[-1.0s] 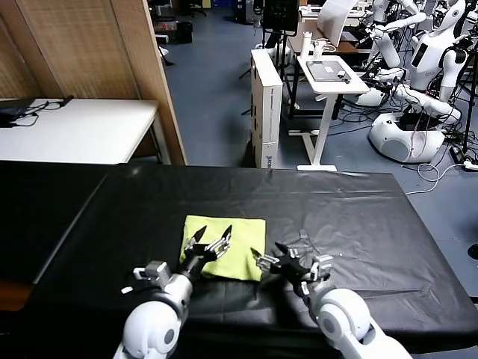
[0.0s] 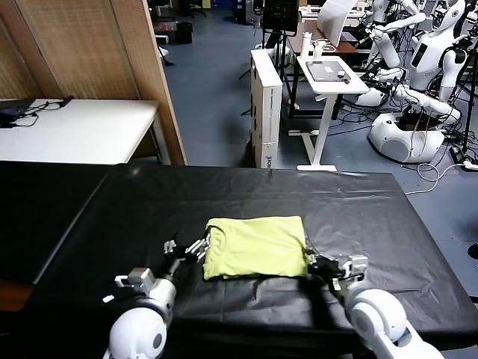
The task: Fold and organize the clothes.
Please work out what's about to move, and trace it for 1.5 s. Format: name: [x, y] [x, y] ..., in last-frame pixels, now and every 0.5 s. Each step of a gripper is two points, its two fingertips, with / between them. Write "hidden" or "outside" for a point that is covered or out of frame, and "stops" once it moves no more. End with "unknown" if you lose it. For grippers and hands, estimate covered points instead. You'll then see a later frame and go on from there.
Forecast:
robot's left gripper: [184, 230]/[211, 229] [181, 228]/[208, 227] [164, 232]/[193, 232] [135, 257]/[169, 258]
robot's right gripper: [293, 248]/[290, 248] [322, 240]/[310, 241] [350, 216]/[320, 223] [375, 241]/[338, 246]

